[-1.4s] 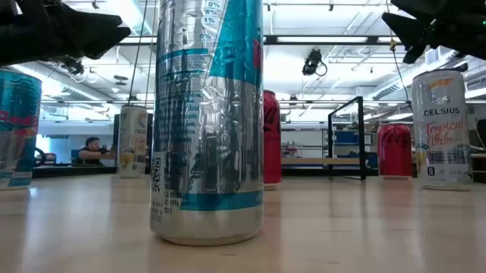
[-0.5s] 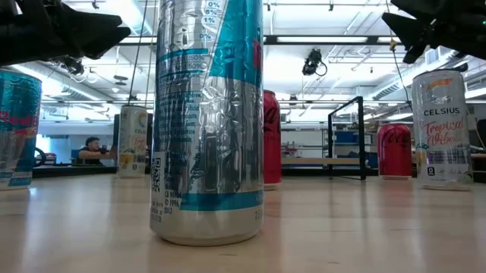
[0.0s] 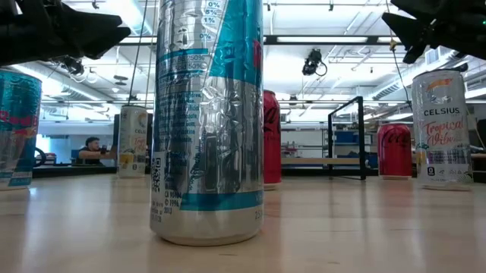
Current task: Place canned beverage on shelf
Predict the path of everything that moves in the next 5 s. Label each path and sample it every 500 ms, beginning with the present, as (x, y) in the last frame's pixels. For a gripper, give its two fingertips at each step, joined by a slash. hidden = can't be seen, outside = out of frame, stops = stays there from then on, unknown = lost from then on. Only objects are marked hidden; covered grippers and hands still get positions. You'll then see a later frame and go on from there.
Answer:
robot's right gripper: (389, 3)/(381, 19) (390, 3)/(381, 19) (390, 3)/(381, 19) (390, 3)/(381, 19) (389, 4)/(381, 19) (387, 6)/(381, 21) (384, 12)/(380, 25) (374, 33)/(378, 42) (385, 23)/(396, 30) (376, 62)/(389, 64) (376, 83)/(390, 87)

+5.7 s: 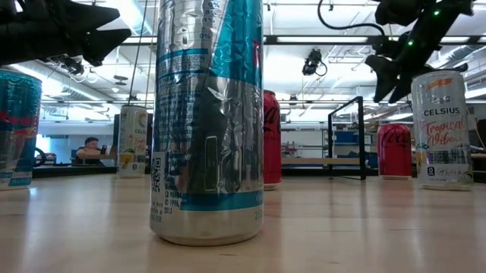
red Coca-Cola can: (394, 152) (394, 152) (395, 152) (394, 152) (383, 133) (365, 100) (335, 88) (304, 125) (286, 145) (281, 145) (280, 145)
robot's left gripper: (132, 33)/(121, 15) (134, 40)/(123, 23) (134, 42)/(124, 25) (134, 42)/(124, 25) (134, 42)/(124, 25) (134, 42)/(123, 25) (134, 42)/(124, 25) (134, 42)/(123, 25) (135, 45)/(124, 28) stops
robot's right gripper: (374, 102)/(388, 103) (372, 108)/(390, 108) (381, 122)/(404, 122) (382, 132)/(403, 130) (376, 122)/(393, 122) (357, 68)/(372, 69) (326, 62)/(339, 63) (309, 83)/(316, 84) (285, 79)/(289, 80) (282, 78)/(285, 79) (286, 81)/(290, 83)

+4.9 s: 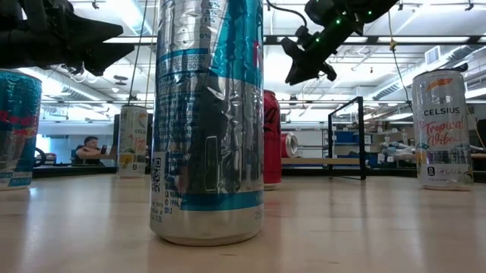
red Coca-Cola can: (279, 145) (281, 145) (283, 146) (284, 146) (285, 147) (290, 147) (293, 145) stops
robot's left gripper: (135, 47)/(125, 31) (135, 48)/(124, 31) (135, 50)/(125, 34) (136, 52)/(125, 37) (136, 52)/(125, 37) (136, 53)/(125, 38) stops
robot's right gripper: (286, 81)/(290, 83) (284, 81)/(288, 84) (282, 85)/(288, 88) (276, 110)/(286, 114) (276, 124)/(288, 123) (287, 141)/(299, 140) (288, 137)/(300, 137) (293, 134)/(304, 134) (292, 131)/(303, 132) (282, 126)/(293, 127) (282, 125)/(293, 127)

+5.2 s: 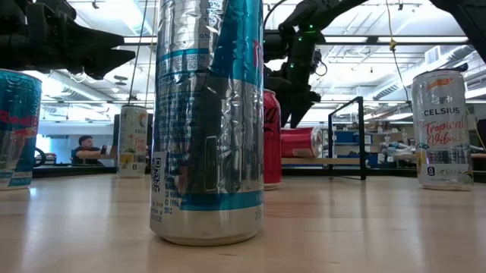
red Coca-Cola can: (295, 143) (295, 143) (295, 143) (295, 143) (295, 143) (285, 136) hidden hidden hidden hidden hidden
robot's right gripper: (282, 125)/(293, 127) (283, 125)/(294, 127) (269, 122)/(284, 129) (271, 130)/(285, 135) (276, 149)/(289, 151) (271, 144)/(282, 147) (227, 62)/(238, 70) outside outside (221, 10)/(237, 18) (232, 47)/(248, 56)

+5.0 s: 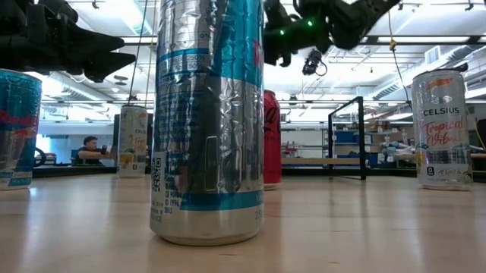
robot's right gripper: (232, 47)/(248, 56) (226, 69)/(243, 77) (221, 92)/(239, 98) (217, 105)/(235, 111) (218, 118)/(236, 123) (217, 124)/(236, 127) (218, 125)/(236, 129) (217, 120)/(235, 124) stops

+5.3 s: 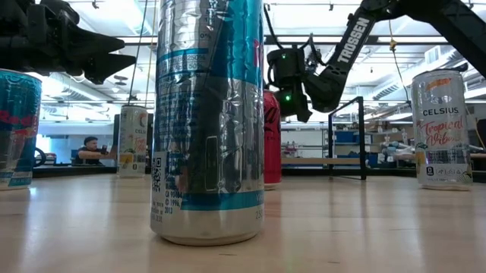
robot's right gripper: (213, 114)/(233, 119) (219, 76)/(238, 80) (237, 59)/(249, 68) (241, 66)/(249, 76) (232, 89)/(239, 96) (231, 103)/(238, 109) (231, 108)/(237, 112) (220, 110)/(229, 113) (213, 113)/(222, 114) stops

